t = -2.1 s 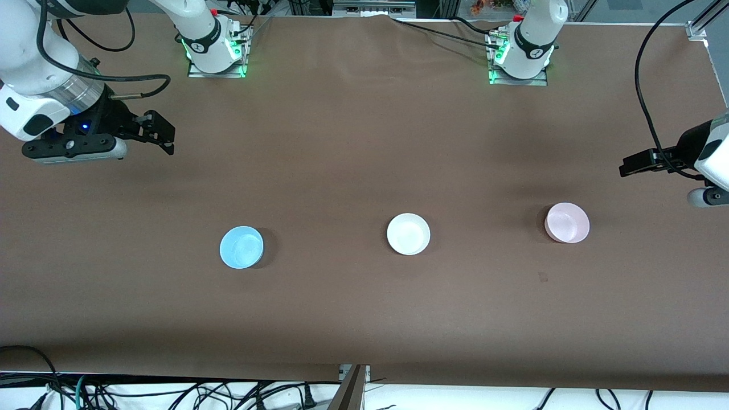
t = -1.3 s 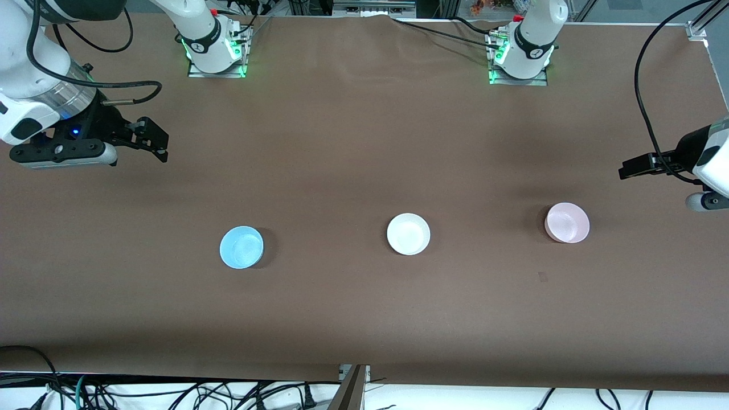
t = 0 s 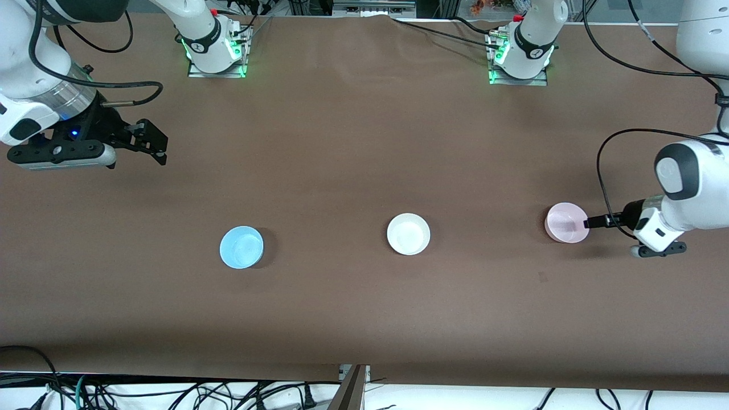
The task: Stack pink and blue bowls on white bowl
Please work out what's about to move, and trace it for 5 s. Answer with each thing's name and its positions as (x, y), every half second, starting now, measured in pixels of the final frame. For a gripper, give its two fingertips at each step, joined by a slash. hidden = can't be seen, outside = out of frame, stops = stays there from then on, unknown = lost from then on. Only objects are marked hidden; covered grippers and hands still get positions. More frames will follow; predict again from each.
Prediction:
pink bowl: (567, 223) (567, 223) (567, 223) (567, 223) (533, 229) (473, 241) (415, 236) stops
blue bowl: (241, 247) (241, 247) (241, 247) (241, 247) (241, 247) (241, 247) (241, 247) (241, 247) (242, 249) (243, 252) (261, 250)
robot's left gripper: (586, 225)/(614, 222) (575, 222)/(601, 219) (578, 220)/(594, 218) (584, 219)/(586, 219) (575, 232)/(576, 232) (491, 238)/(491, 238) (431, 232)/(432, 232) stops
robot's right gripper: (115, 165)/(161, 162) (126, 164)/(171, 161) (138, 167)/(182, 163) (138, 168)/(182, 164) (145, 178)/(186, 174) (164, 195)/(201, 191) (173, 213)/(207, 210) (198, 243)/(225, 241) (213, 248)/(232, 246) (223, 253)/(224, 253) (237, 250)/(237, 250)

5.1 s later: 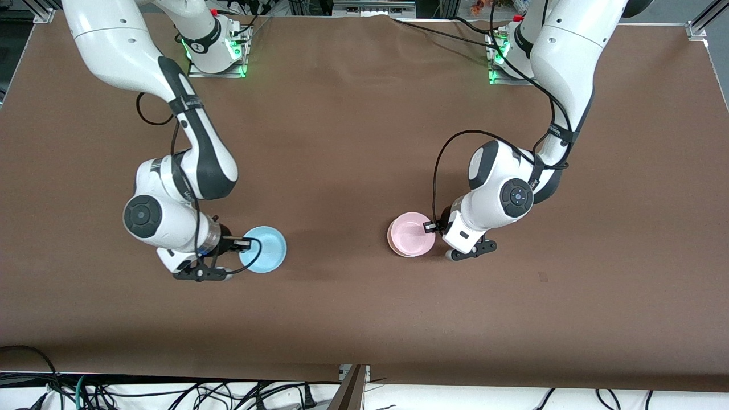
blue bowl: (263, 249) (297, 240) (318, 232) (366, 226) (407, 222) (412, 231) stops
robot's left gripper: (430, 229)/(431, 229) (428, 229)/(430, 229) (435, 236)/(456, 230) (545, 204)/(583, 196) (615, 174)/(658, 169) stops
robot's right gripper: (242, 249)/(243, 249) (275, 240)/(276, 240) (297, 230)/(297, 231) (350, 220)/(351, 220) (391, 215)/(392, 215) (393, 226)/(394, 226) (394, 227)/(395, 227) (393, 228)/(394, 228) (386, 225)/(397, 228) (365, 224)/(397, 231) (262, 217)/(300, 224)

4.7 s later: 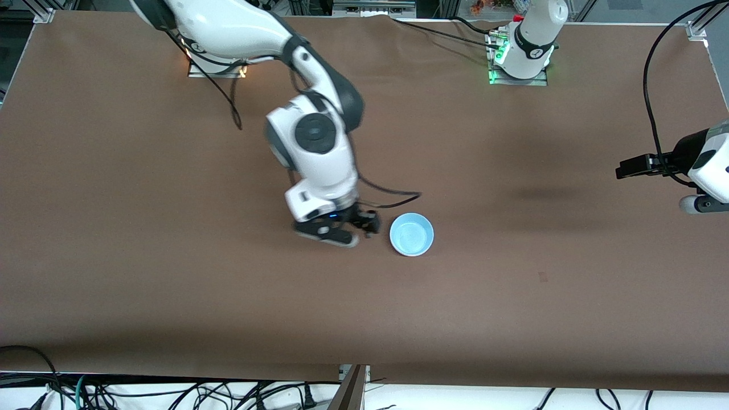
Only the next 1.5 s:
robot's right gripper: (328, 225)/(363, 234) (203, 200)/(244, 202) (107, 147)/(151, 144) unknown

